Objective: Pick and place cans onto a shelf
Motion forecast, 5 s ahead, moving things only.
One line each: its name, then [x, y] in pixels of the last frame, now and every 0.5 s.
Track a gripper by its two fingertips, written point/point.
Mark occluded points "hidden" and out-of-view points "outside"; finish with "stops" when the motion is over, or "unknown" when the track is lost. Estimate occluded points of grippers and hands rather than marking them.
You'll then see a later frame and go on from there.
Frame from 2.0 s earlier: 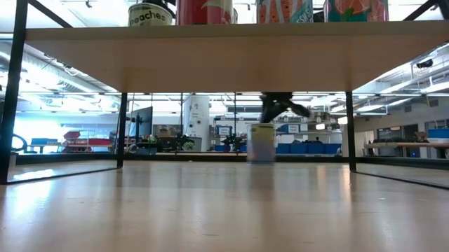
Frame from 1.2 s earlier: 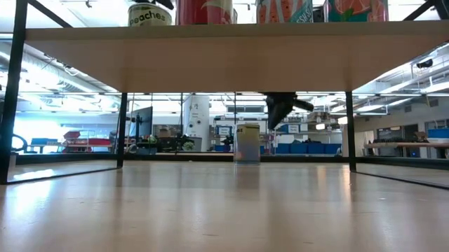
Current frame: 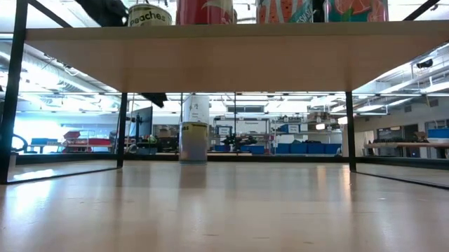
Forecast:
peach-print can with yellow top: [194, 143] [194, 143] [197, 143] [208, 143] [217, 142] [216, 95] hidden hidden hidden hidden [98, 3]
left gripper: [162, 107]/[167, 100] [177, 125]/[181, 119] [189, 131]/[191, 125] [208, 131]/[203, 126] [219, 130]/[215, 126] [220, 81]/[215, 79] outside outside outside outside outside

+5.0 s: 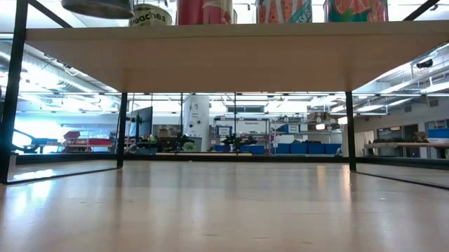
peach-print can with yellow top: [98, 3] [109, 4] [120, 7] [116, 7] [112, 7] [109, 7] [100, 6] stops

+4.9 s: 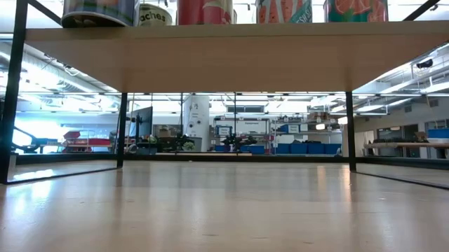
peach-print can with yellow top: [100, 6] [100, 6] [114, 7] [112, 7] [110, 7] [122, 7] [119, 7] [120, 7] [119, 7] stops

